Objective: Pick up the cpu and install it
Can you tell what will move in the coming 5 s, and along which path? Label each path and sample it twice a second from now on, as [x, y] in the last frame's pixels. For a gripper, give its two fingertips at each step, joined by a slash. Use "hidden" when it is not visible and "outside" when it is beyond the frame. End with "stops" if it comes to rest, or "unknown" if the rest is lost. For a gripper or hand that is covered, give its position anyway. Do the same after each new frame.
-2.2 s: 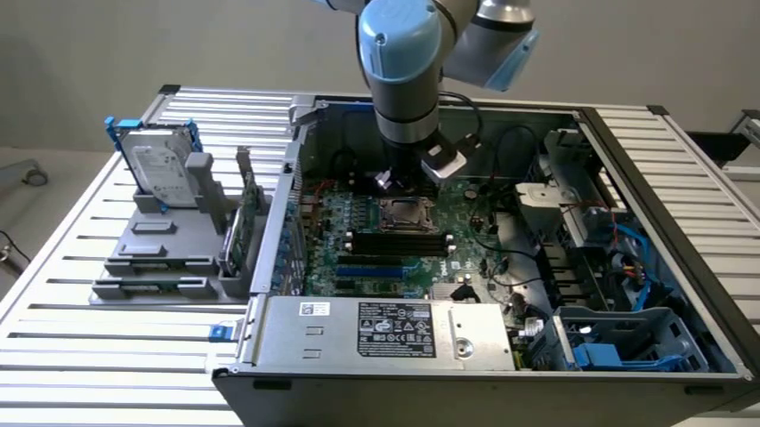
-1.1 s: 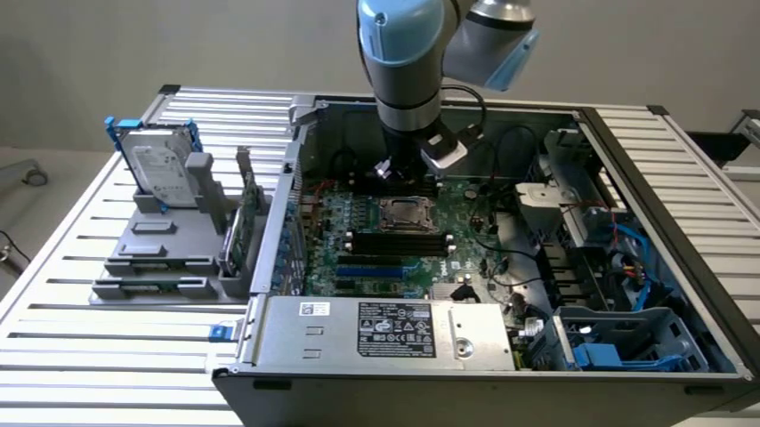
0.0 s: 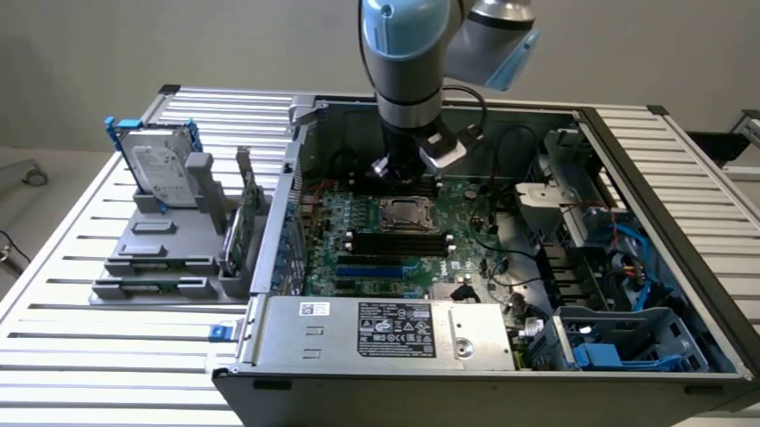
gripper: [414, 184]/[415, 184] [415, 181]/[416, 181] [416, 183]/[417, 183] [415, 188]/[415, 188] [414, 193]/[414, 192] [413, 196]/[413, 195] [404, 197]/[404, 197] [391, 199]/[392, 199] [388, 201]/[388, 201] [387, 206]/[387, 206] [386, 212]/[386, 212]

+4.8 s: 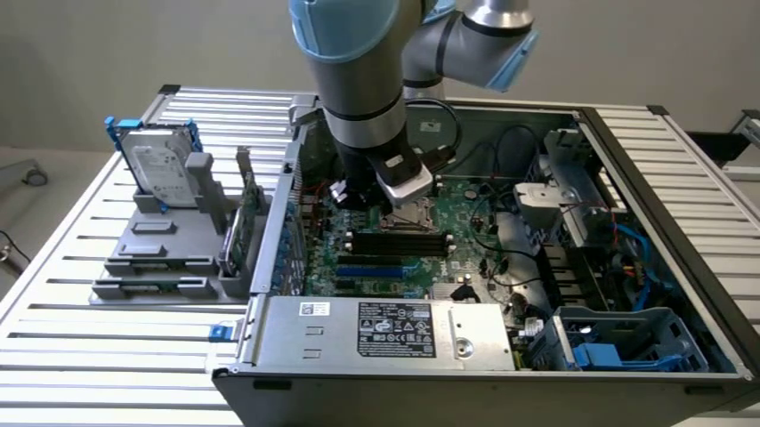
gripper: [386, 210]/[387, 210] [386, 214]/[386, 214] [386, 214]/[386, 214] [386, 214]/[386, 213] [384, 215]/[384, 215] [383, 217]/[383, 217] [382, 219]/[382, 219] [380, 220]/[380, 220] stops

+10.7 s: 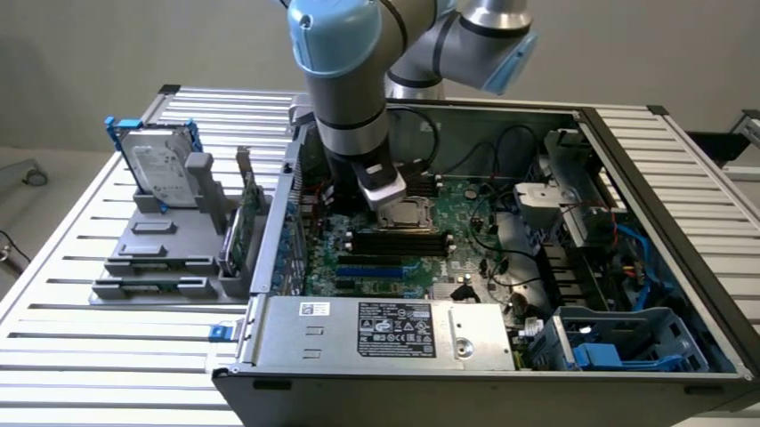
gripper: [372, 220]/[372, 219] [370, 212]/[370, 211] [368, 203]/[369, 203] [367, 197]/[367, 196] [365, 192]/[365, 192] [364, 190]/[364, 190] [362, 189]/[362, 189] [360, 188]/[360, 188] stops

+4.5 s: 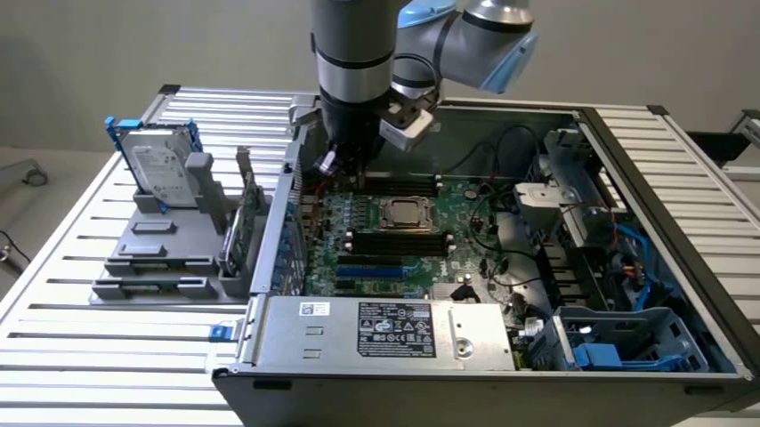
gripper: [357, 186]/[357, 185] [355, 185]/[355, 185] [356, 186]/[356, 186] [355, 188]/[355, 188] [353, 191]/[354, 191] [351, 193]/[352, 193] [350, 196]/[350, 196] [349, 200]/[349, 199] stops

